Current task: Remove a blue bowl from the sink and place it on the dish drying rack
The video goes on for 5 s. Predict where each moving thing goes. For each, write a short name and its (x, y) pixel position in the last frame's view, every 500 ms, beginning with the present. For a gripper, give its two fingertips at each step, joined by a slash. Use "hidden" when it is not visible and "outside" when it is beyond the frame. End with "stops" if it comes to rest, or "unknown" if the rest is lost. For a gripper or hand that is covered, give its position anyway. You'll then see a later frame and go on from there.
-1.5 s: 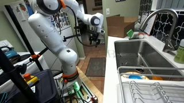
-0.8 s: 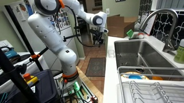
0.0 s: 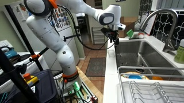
blue bowl: (135, 79) (135, 79) (135, 79) (135, 79) (135, 79) (135, 79) (135, 79) (136, 78) (137, 73) (137, 68) (137, 64)
gripper: (115, 47)/(111, 43) (121, 51)/(118, 46) (128, 62)/(126, 57) (132, 71)/(130, 65) (134, 76)/(132, 70) (135, 77)/(134, 71) (135, 76)/(135, 73) (136, 75)/(136, 75) (137, 71)/(137, 70) (136, 63)/(136, 62) (137, 59)/(137, 58)

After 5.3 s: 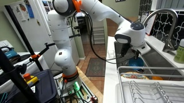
blue bowl: (136, 64) (135, 64) (134, 59) (133, 55) (132, 51) (135, 49) (137, 50) (140, 52) (145, 60) (145, 70) (144, 77)
gripper: (136, 58)/(136, 58) (135, 59)/(136, 59) (134, 52)/(134, 52) (133, 51)/(133, 51) (131, 44)/(131, 43) (136, 42)/(136, 41) (137, 42)/(137, 41) (139, 42)/(139, 41) (144, 51)/(145, 50) (143, 59)/(143, 59) (141, 66)/(141, 65)

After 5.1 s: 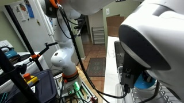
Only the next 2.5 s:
blue bowl: (144, 78) (145, 79) (148, 82) stops
gripper: (141, 67)/(141, 66) (142, 68)/(142, 67) (142, 75)/(143, 63) (145, 77)/(147, 59) (153, 73)/(153, 54) (159, 61)/(156, 47)

